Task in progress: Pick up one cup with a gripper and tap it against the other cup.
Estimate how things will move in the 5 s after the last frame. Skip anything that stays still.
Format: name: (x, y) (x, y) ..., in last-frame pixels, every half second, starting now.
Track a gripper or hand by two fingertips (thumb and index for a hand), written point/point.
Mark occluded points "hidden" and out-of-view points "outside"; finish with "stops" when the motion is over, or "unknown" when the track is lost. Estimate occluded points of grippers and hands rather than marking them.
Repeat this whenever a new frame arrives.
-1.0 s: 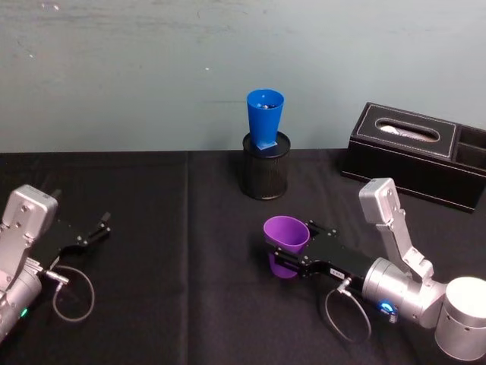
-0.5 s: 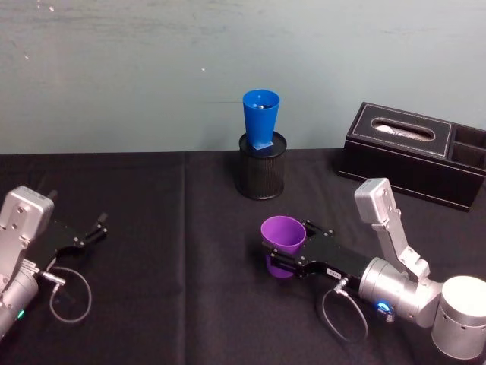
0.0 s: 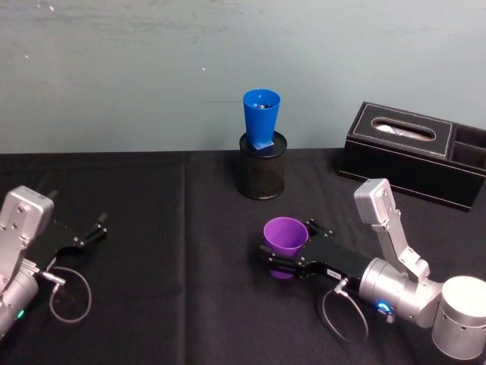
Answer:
robot's right gripper: (265, 247)/(294, 220) (266, 234)/(297, 203) (315, 178)/(355, 163) (352, 181)/(397, 175) stops

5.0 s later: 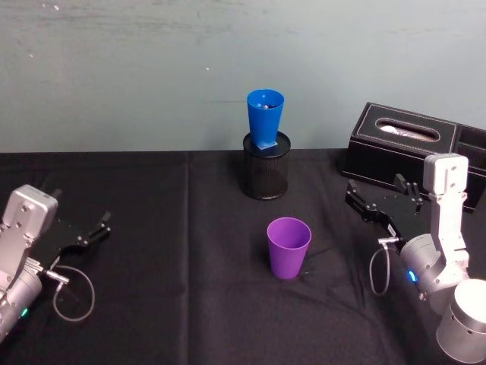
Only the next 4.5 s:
human hand: outside outside (460, 84)/(442, 91) (433, 84)/(406, 99) (427, 88)/(401, 94) outside outside outside outside outside

